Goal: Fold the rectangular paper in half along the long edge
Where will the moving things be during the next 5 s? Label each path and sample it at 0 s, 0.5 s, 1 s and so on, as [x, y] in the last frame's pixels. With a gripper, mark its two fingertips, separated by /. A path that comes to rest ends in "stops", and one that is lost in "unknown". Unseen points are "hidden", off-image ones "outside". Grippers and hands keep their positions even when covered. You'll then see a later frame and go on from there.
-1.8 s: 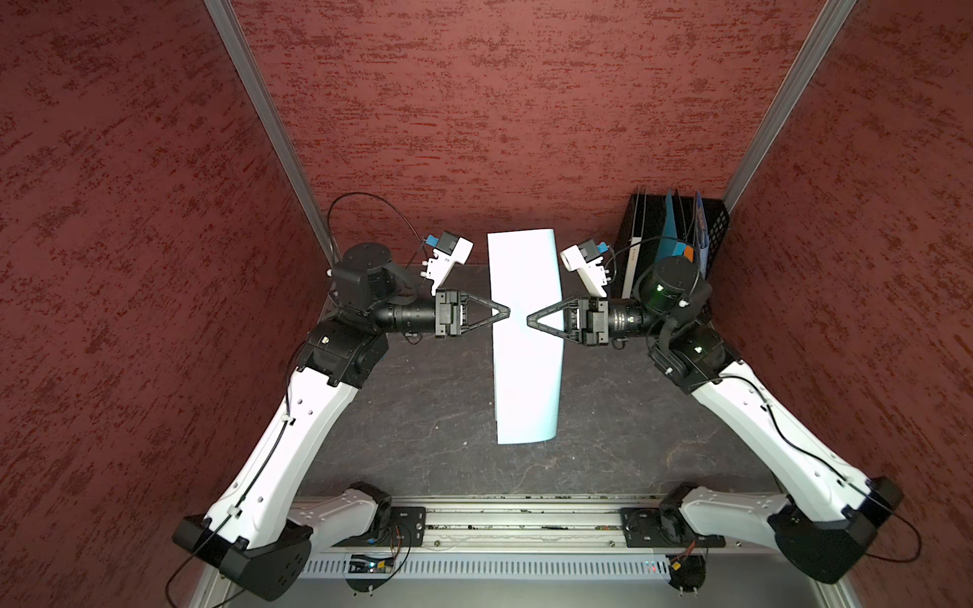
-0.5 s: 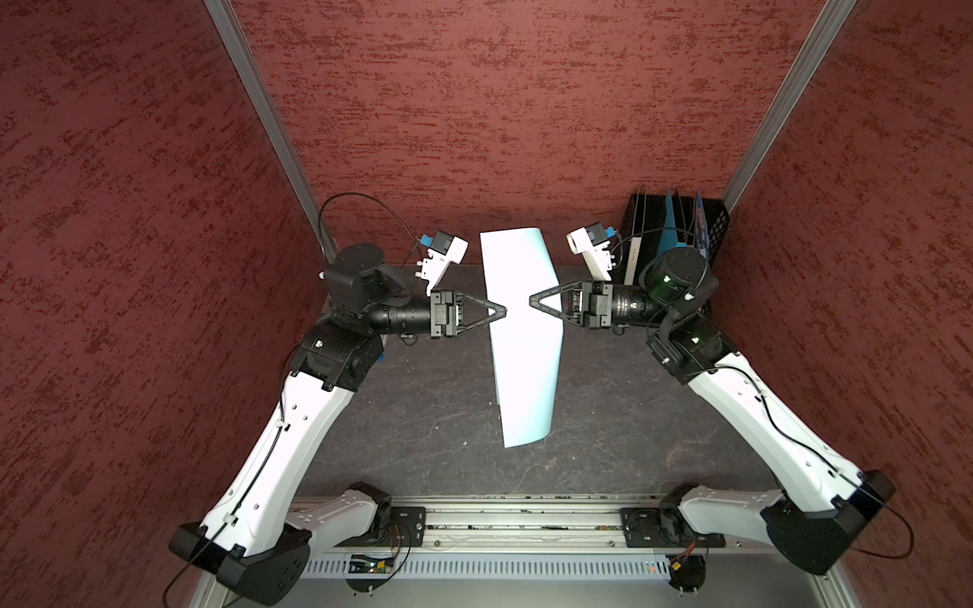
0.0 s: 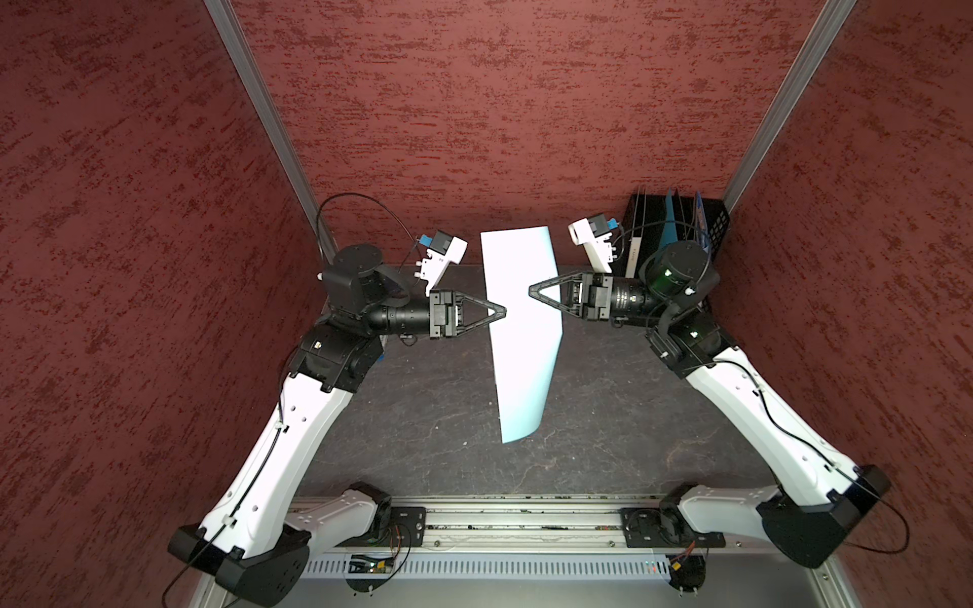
light blue folded paper: [521, 330] [520, 330] [518, 330] [518, 331] [517, 331] [517, 328] [516, 318] [516, 308] [518, 306] stops
robot's left gripper: [503, 312]/[503, 312] [502, 313]/[502, 313] [500, 314]/[500, 314] [499, 315]/[499, 315] [498, 315]/[499, 315] [498, 315]/[499, 315] [498, 314]/[498, 314] [496, 295]/[496, 295] [499, 289]/[499, 289] stops
robot's right gripper: [531, 289]/[530, 289] [536, 278]/[533, 277] [535, 265]/[533, 264] [532, 251]/[530, 251] [533, 241]/[533, 241] [536, 234]/[534, 233] [538, 238]/[534, 238] [544, 273]/[540, 273] [544, 273]/[539, 274] [534, 281]/[534, 281] [533, 281]/[533, 281]

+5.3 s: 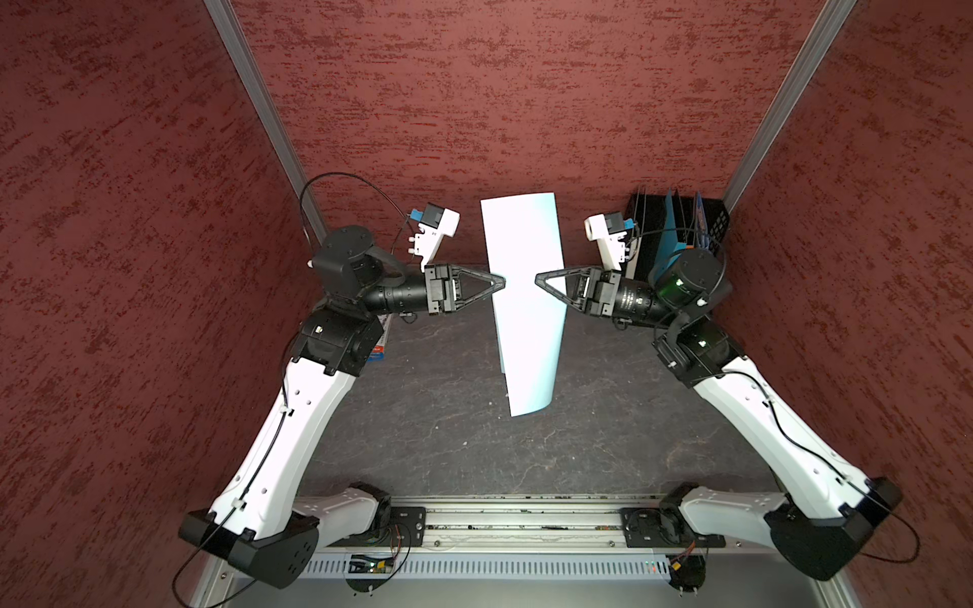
light blue folded paper: [525, 301] [529, 293] [529, 293] [532, 290] [531, 290] [525, 287] [525, 281] [523, 275] stops
robot's left gripper: [501, 283]/[502, 283] [501, 285]/[502, 285] [502, 287]/[503, 287] [502, 287]/[503, 287] [501, 287]/[501, 287] [497, 286]/[497, 286] [493, 272]/[493, 272] [492, 270]/[492, 270] [490, 261]/[490, 261] stops
robot's right gripper: [537, 278]/[537, 278] [541, 273]/[541, 273] [539, 275]/[539, 275] [540, 274]/[540, 274] [540, 275]/[540, 275] [536, 283]/[538, 281] [536, 290]/[533, 288] [537, 291]/[536, 290] [538, 309]/[533, 306] [537, 306]/[537, 306] [542, 316]/[537, 313]

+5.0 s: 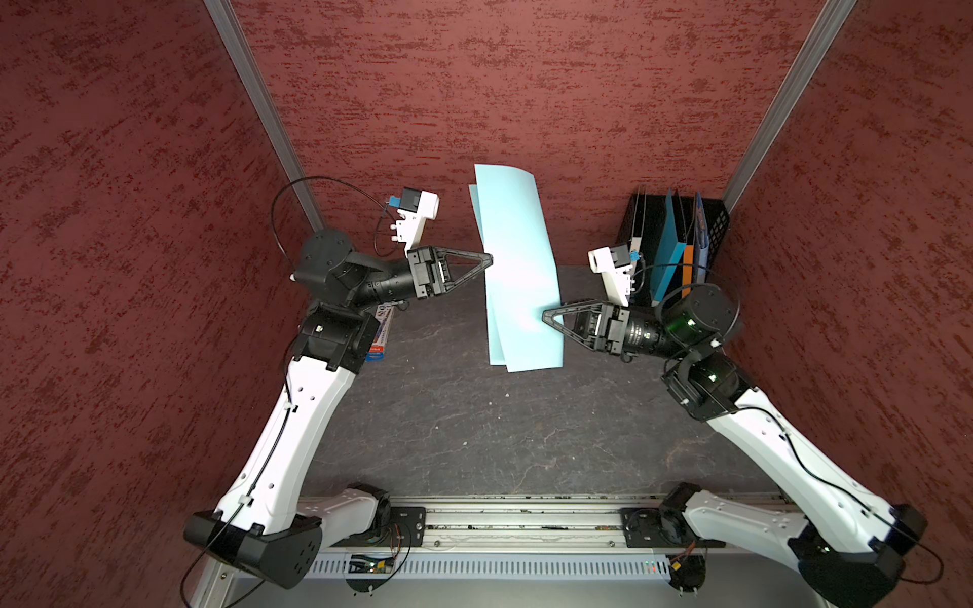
light blue folded paper: [518, 271] [517, 266] [514, 275] [513, 281] [513, 286] [503, 278] [505, 283] [514, 283] [529, 331] [541, 394] [532, 378]
robot's left gripper: [489, 259]/[489, 259] [489, 258]/[489, 258] [488, 257]/[488, 257] [487, 255]/[487, 255] [485, 254]/[485, 254] [480, 257]/[480, 257] [480, 259]/[480, 259] [483, 266]/[483, 266] [450, 268]/[455, 264] [437, 293]/[443, 287] [433, 296]/[440, 290]
robot's right gripper: [542, 316]/[537, 313] [532, 327]/[529, 325] [526, 341]/[524, 339] [532, 350]/[532, 350] [533, 350]/[530, 346] [542, 305]/[541, 301] [538, 285]/[536, 282] [541, 281]/[541, 281] [545, 299]/[545, 299] [536, 360]/[536, 360] [526, 379]/[527, 378]

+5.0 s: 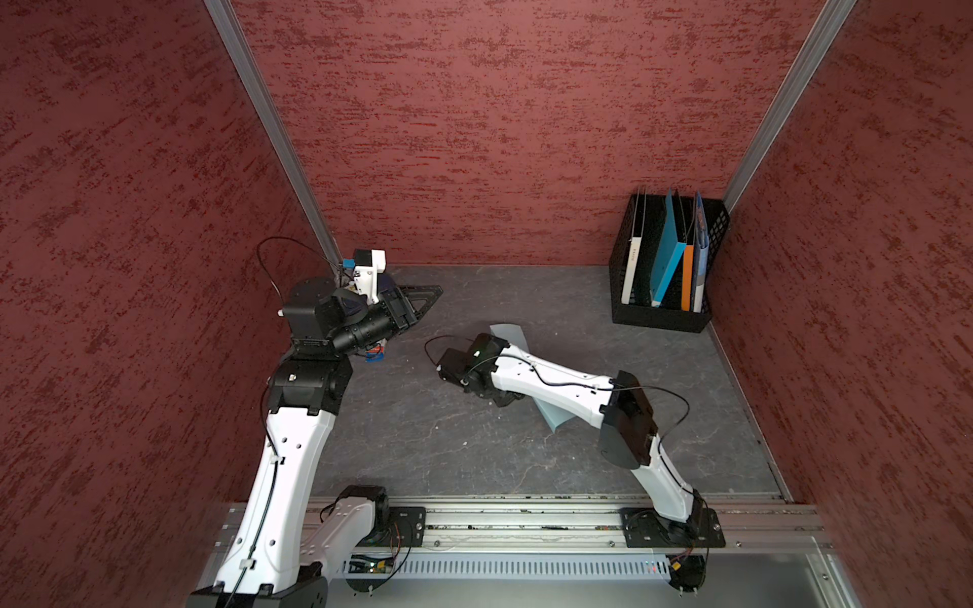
light blue folded paper: [532, 378] [523, 421] [506, 433] [507, 433] [509, 434] [509, 435] [507, 429] [499, 412] [489, 394] [483, 383] [483, 383]
robot's left gripper: [433, 296]/[440, 290] [419, 299]/[427, 292] [428, 311]/[431, 307] [487, 390]/[488, 390] [504, 420]/[504, 419] [504, 425]/[505, 425] [501, 420]/[501, 420] [487, 381]/[488, 380] [469, 342]/[494, 328] [397, 350]/[435, 347] [378, 361]/[415, 358]
robot's right gripper: [526, 379]/[527, 378] [510, 422]/[520, 411] [490, 413]/[496, 408] [516, 435]/[519, 434] [525, 451]/[528, 451] [528, 446]/[532, 446] [524, 438]/[531, 437] [525, 432]/[531, 431] [545, 373]/[583, 370] [623, 364]/[665, 365] [614, 344]/[651, 345]

